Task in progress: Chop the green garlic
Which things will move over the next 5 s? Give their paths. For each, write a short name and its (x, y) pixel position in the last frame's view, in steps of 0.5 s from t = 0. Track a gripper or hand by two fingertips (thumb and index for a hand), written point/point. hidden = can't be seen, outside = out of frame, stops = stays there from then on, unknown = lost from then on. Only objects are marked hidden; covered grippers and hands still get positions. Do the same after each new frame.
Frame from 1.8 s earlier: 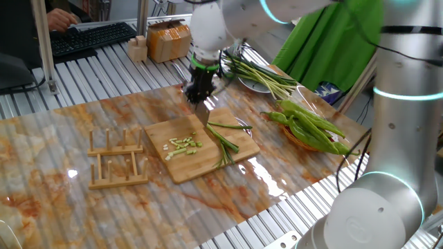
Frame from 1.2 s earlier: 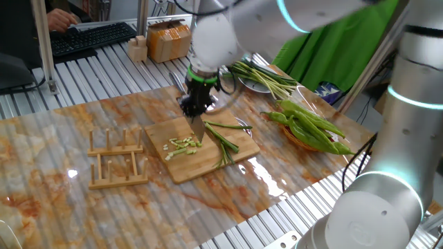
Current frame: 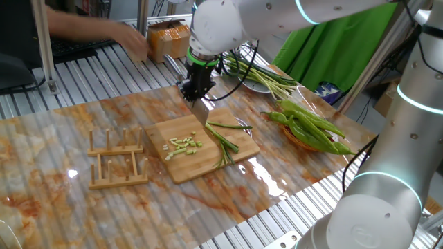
steel cleaver: (190, 95) (186, 91) (182, 87) (182, 84) (182, 84) (184, 83) (185, 82) (185, 82) (186, 81) stops
green garlic stalks: (224, 138) (224, 138) (224, 138) (224, 135) (225, 130) (221, 127) (215, 129) stops
human hand: (150, 52)/(145, 60) (185, 89)/(185, 96) (202, 114)/(201, 123) (211, 124)/(208, 132) (213, 124)/(210, 131) (210, 123)/(208, 131) (205, 126)/(203, 134) (189, 122)/(185, 129) (170, 113)/(167, 121) (171, 116)/(168, 125) (184, 126)/(181, 134)
gripper: (191, 106)/(191, 105) (189, 102)/(189, 102) (185, 96)/(185, 96) (183, 95)/(184, 95) (182, 95)/(182, 95) (183, 95)/(183, 95) (184, 95)/(184, 95) (185, 94)/(185, 94) (186, 93)/(186, 93) (186, 92)/(187, 92) (187, 90)/(187, 90)

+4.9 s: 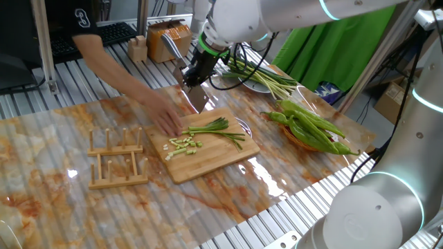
steel cleaver: (188, 80) (190, 77) (193, 77) (192, 77) (191, 78) (188, 83) (188, 91) (191, 102) (191, 107) (193, 110) (194, 110)
human hand: (183, 126)/(179, 134) (188, 126)/(186, 133) (182, 115)/(177, 125) (146, 70)/(147, 85) (102, 10)/(96, 17) (74, 9)/(70, 17) (76, 11)/(71, 18) stops
gripper: (187, 90)/(187, 90) (190, 89)/(190, 89) (193, 89)/(193, 89) (193, 88)/(193, 88) (192, 89)/(192, 89) (188, 94)/(188, 94) (190, 105)/(190, 105) (191, 114)/(191, 113) (193, 117)/(193, 117) (195, 120)/(195, 120) (195, 121)/(196, 120)

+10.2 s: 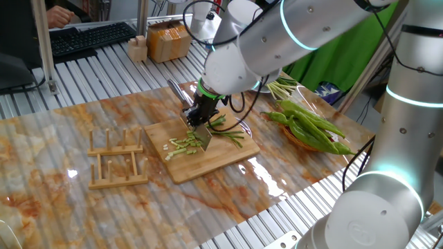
gripper: (192, 129)/(192, 129) (191, 128)/(192, 128) (191, 127)/(191, 127) (191, 126)/(191, 126) (191, 125)/(192, 125) (193, 122)/(193, 122) (196, 120)/(196, 120) (197, 120)/(198, 120) (196, 126)/(196, 126) stops

